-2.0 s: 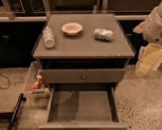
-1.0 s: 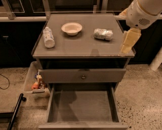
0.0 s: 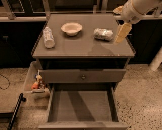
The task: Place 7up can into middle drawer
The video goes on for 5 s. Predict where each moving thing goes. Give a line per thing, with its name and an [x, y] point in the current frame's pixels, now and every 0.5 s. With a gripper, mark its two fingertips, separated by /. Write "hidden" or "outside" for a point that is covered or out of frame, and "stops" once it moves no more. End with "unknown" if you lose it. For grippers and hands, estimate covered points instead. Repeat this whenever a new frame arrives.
white gripper with yellow fingers: [115, 44]/[113, 11] [114, 45]/[114, 13] [109, 44]/[113, 16] [106, 44]/[113, 20] [104, 44]/[112, 23] [102, 44]/[110, 25] [101, 43]/[107, 27] [101, 40]/[105, 30] [101, 39]/[105, 30] [102, 39]/[105, 30] [104, 41]/[107, 31]

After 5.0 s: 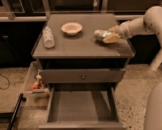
silver 7up can: [104, 36] [108, 39] [113, 46] [116, 59] [115, 68] [113, 76] [108, 87] [105, 92] [103, 94] [100, 96] [99, 98]
white gripper with yellow fingers: [104, 41]/[107, 31] [108, 45]/[110, 33] [112, 53]/[114, 40] [114, 66]/[116, 52] [114, 76]/[116, 62] [112, 84]/[114, 71] [107, 94]/[109, 82] [103, 98]/[106, 87] [101, 100]/[104, 89] [99, 102]/[102, 92] [98, 104]/[101, 94]

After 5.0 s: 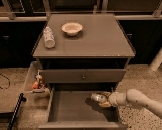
silver 7up can: [99, 98] [98, 100] [96, 100] [93, 101] [92, 101] [92, 101] [92, 102] [92, 102] stops
white gripper with yellow fingers: [98, 104]/[101, 94] [98, 105]/[100, 95] [95, 105]/[98, 96] [93, 106]/[95, 96] [91, 107]/[94, 96] [92, 107]/[95, 97] [92, 107]/[95, 97] [93, 111]/[97, 94] [94, 114]/[100, 91] [98, 116]/[103, 91] [103, 118]/[107, 90]

